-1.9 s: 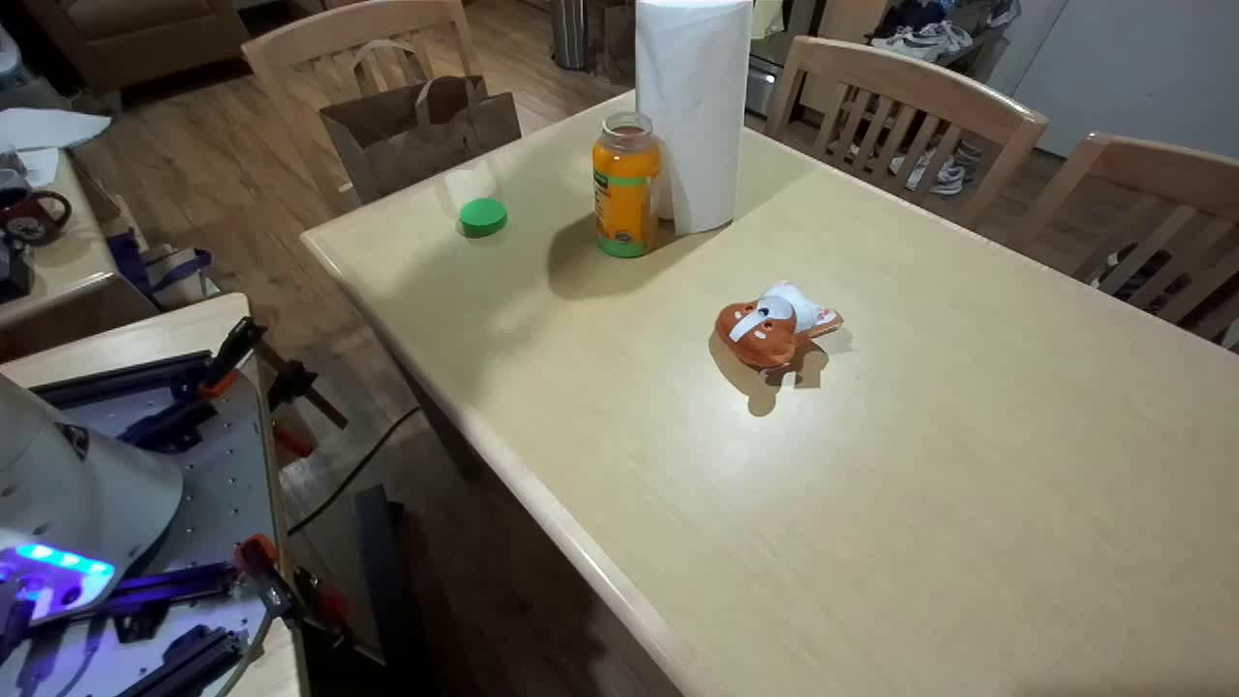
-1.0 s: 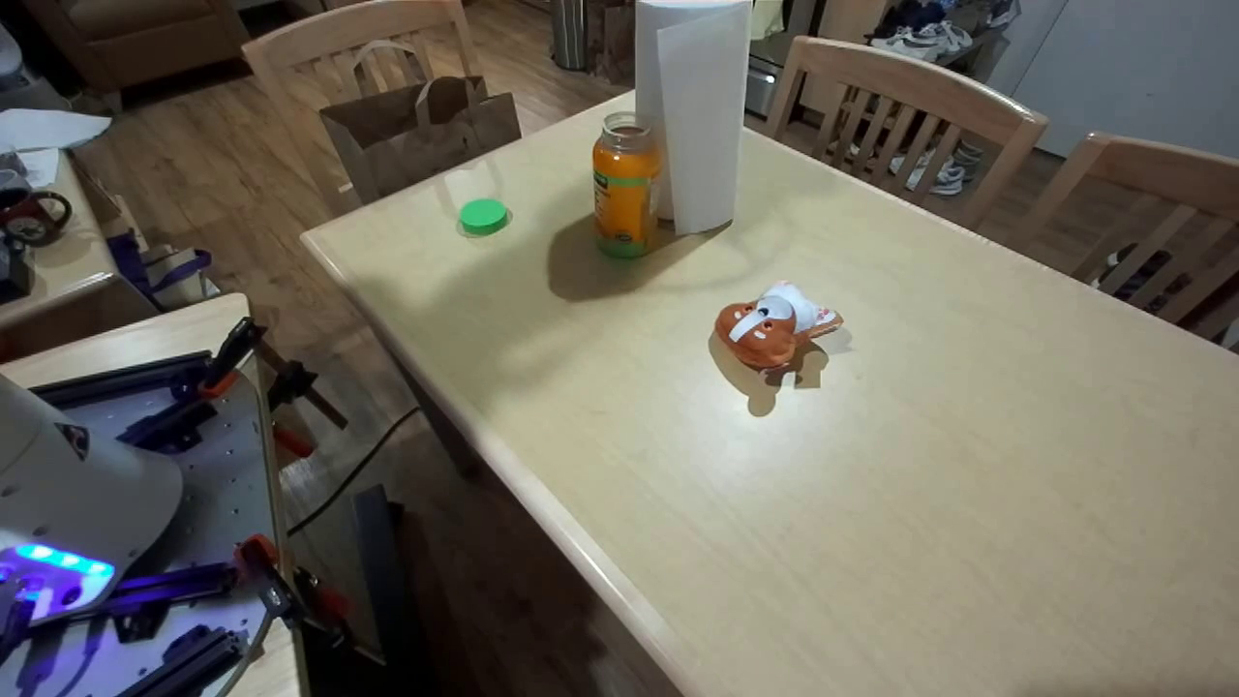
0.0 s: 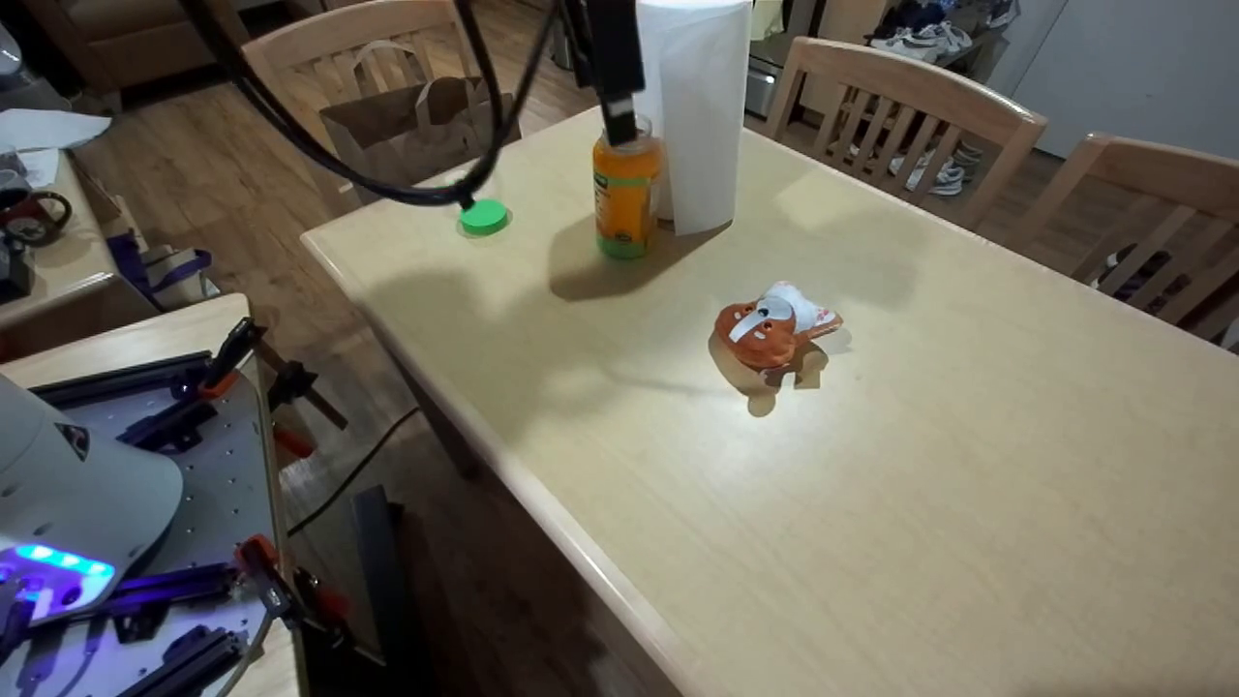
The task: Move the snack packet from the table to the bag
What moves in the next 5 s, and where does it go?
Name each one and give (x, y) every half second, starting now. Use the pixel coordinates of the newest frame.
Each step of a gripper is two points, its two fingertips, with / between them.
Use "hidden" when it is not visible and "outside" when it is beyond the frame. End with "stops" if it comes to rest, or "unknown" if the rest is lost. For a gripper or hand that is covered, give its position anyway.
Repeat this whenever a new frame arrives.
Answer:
gripper: (622, 140)/(594, 89) (739, 215)/(702, 153) (737, 226)/(692, 169) (702, 269)/(651, 216) (731, 284)/(679, 236) (770, 311)/(722, 265) (777, 322)/(741, 272) (753, 315)/(734, 261) (741, 333)/(718, 281) (738, 333)/(702, 283) (767, 343)/(727, 294)

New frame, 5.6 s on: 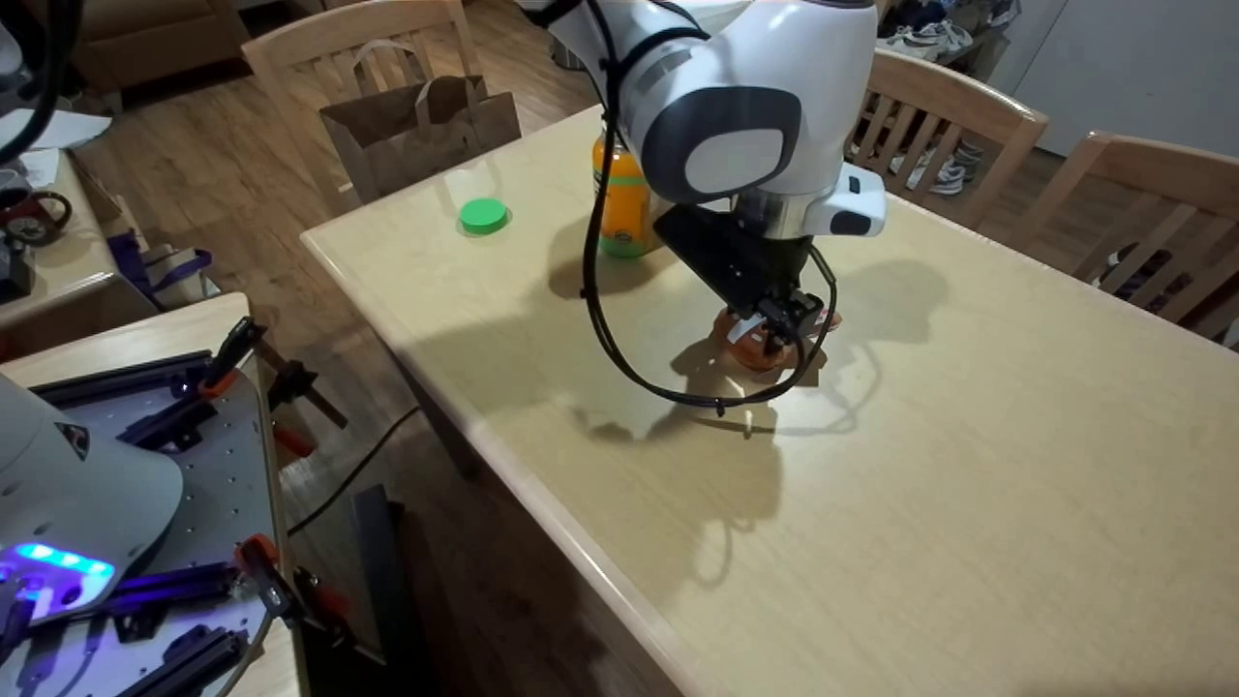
brown and white plush-like snack packet: (778, 325) (785, 315) (825, 222) (889, 79) hidden hidden hidden hidden hidden hidden hidden
gripper: (770, 350)/(735, 316) (765, 332)/(752, 320) (801, 242)/(797, 238) (854, 52)/(847, 49) outside outside outside outside outside outside outside

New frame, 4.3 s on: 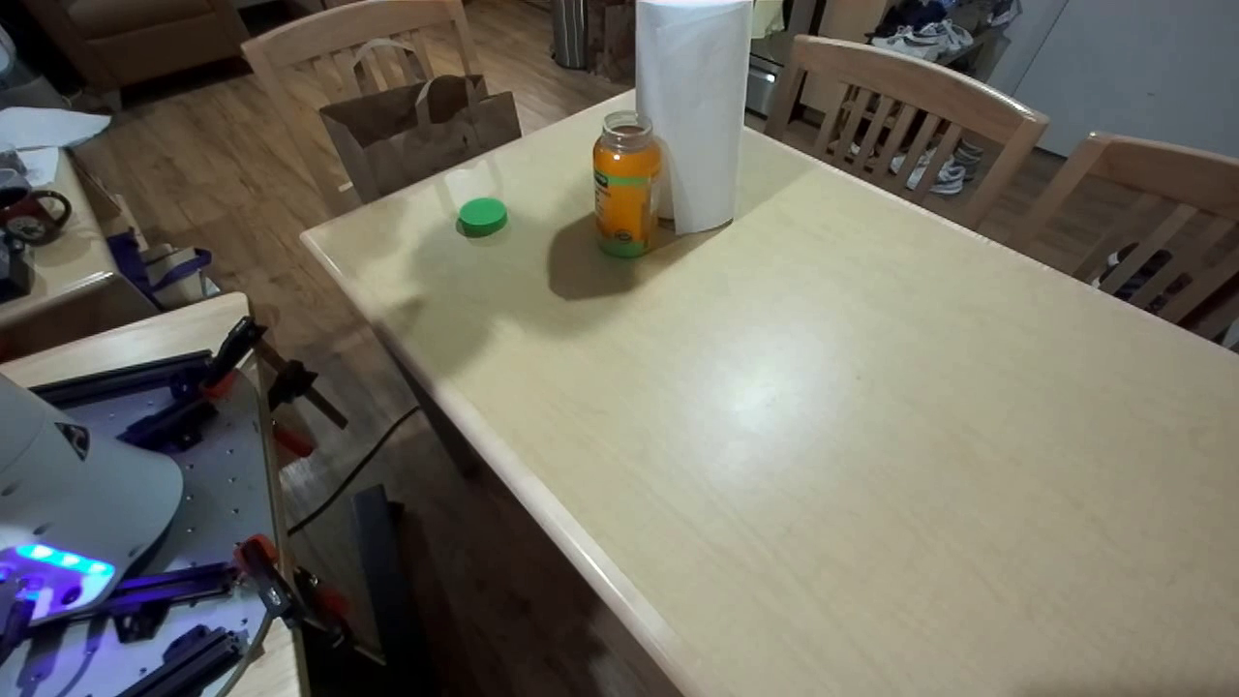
brown and white plush-like snack packet: hidden hidden hidden hidden hidden (420, 4) (418, 6) (408, 23) (398, 50) (398, 77) (397, 100)
gripper: outside outside outside outside outside outside (430, 6)/(426, 7) (430, 16)/(426, 17) (412, 51)/(409, 53) (419, 78)/(417, 80) (416, 104)/(416, 106)

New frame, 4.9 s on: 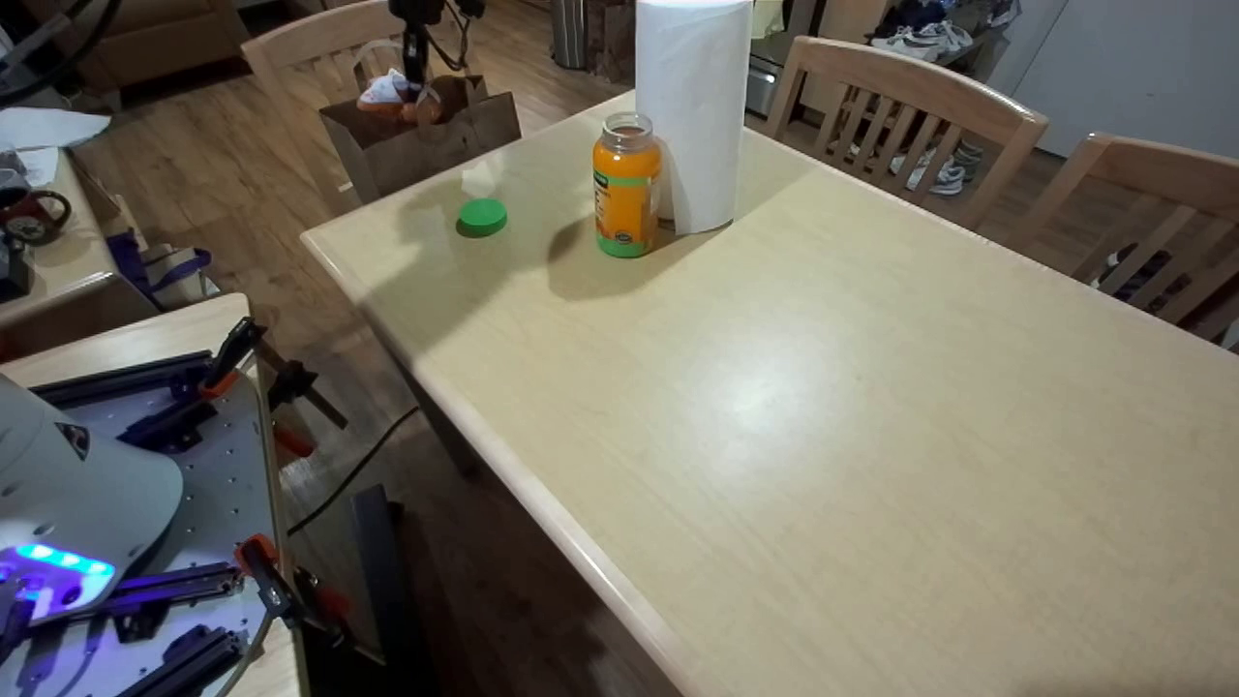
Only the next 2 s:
gripper: (418, 102)/(418, 104) (404, 113)/(405, 114) (409, 108)/(415, 115) (437, 68)/(435, 82) outside/(467, 17)

